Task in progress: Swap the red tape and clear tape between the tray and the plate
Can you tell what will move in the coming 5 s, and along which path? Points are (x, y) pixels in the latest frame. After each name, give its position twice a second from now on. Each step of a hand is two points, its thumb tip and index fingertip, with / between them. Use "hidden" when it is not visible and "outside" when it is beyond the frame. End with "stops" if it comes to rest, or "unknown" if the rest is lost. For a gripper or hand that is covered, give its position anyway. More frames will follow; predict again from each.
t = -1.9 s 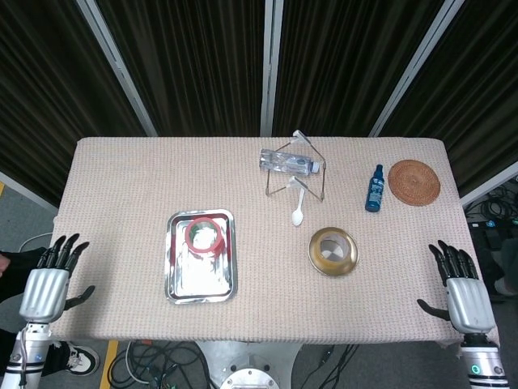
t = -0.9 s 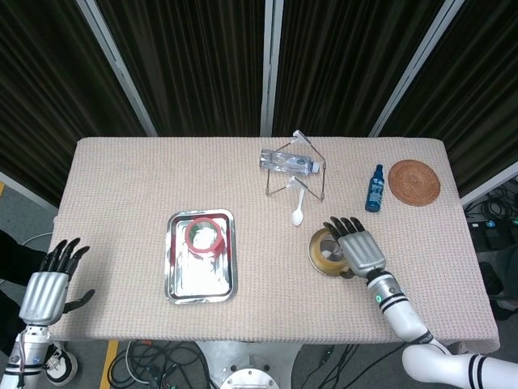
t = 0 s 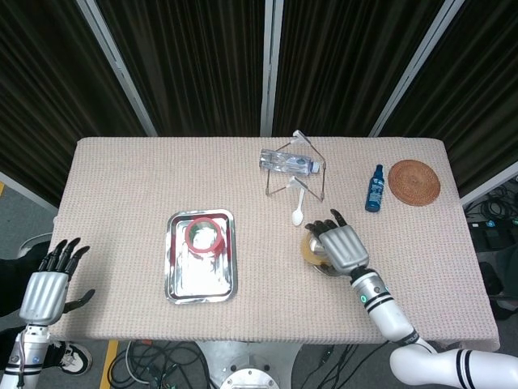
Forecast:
clear yellowish tape roll: (321, 247) (278, 262) (268, 270) stops
red tape roll: (204, 237) (204, 237) (204, 237) (204, 237) (204, 237) (204, 237) (204, 237) (219, 229) (256, 221) (264, 221) (264, 220)
left robot hand: (94, 291)/(89, 247) (92, 291)/(86, 247) (91, 291)/(85, 247) (114, 281)/(115, 237) (167, 262)/(184, 219) (188, 261)/(217, 221) (199, 256)/(219, 218) (208, 249)/(233, 212) (246, 240)/(273, 206) (252, 240)/(281, 204) (242, 249)/(272, 209)
right robot hand: (319, 267)/(305, 226) (283, 280)/(258, 243) (276, 288)/(245, 248) (310, 277)/(289, 229) (380, 255)/(386, 194) (405, 254)/(416, 194) (408, 254)/(418, 195) (413, 253)/(428, 194) (423, 253)/(444, 194) (425, 254)/(445, 195) (426, 252)/(448, 193)

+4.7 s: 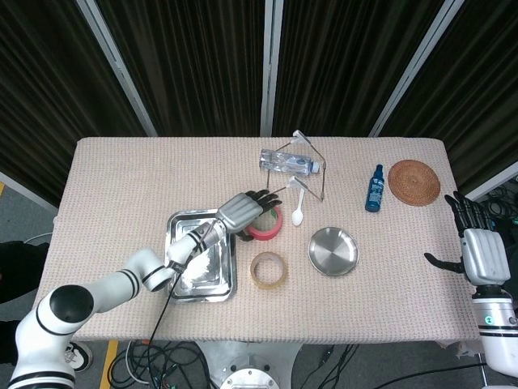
clear yellowish tape roll: (268, 270) (268, 270) (268, 270) (268, 270) (268, 270) (246, 260) (210, 246) (206, 246) stops
left robot hand: (251, 239)/(282, 202) (236, 255)/(265, 214) (247, 281)/(286, 250) (250, 285)/(289, 261) (253, 287)/(291, 267) (234, 276)/(265, 254) (200, 262)/(227, 231) (182, 260)/(206, 219) (137, 260)/(145, 212) (100, 275)/(93, 224) (96, 284)/(86, 233)
right robot hand: (425, 254)/(445, 195) (427, 250)/(450, 191) (440, 250)/(469, 192) (441, 252)/(469, 194) (442, 254)/(469, 195) (437, 254)/(463, 195) (427, 253)/(451, 193) (406, 252)/(419, 193) (349, 250)/(340, 195) (293, 244)/(267, 198) (275, 242)/(249, 200)

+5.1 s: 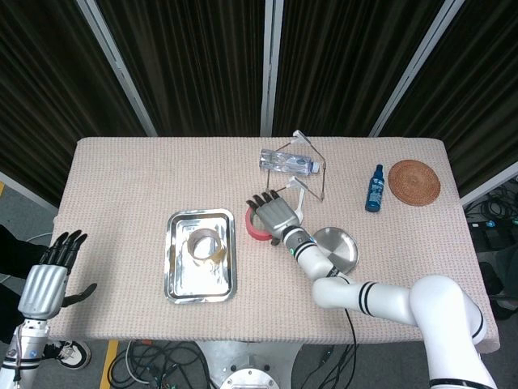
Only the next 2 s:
red tape roll: (264, 220) (263, 220) (324, 237) (331, 244) (335, 247)
left robot hand: (96, 284)/(87, 234) (100, 287)/(92, 236) (107, 287)/(101, 237) (106, 287)/(100, 237) (102, 286)/(97, 236)
right robot hand: (273, 243)/(247, 202) (272, 237)/(249, 198) (330, 259)/(315, 211) (337, 265)/(322, 217) (360, 268)/(353, 215)

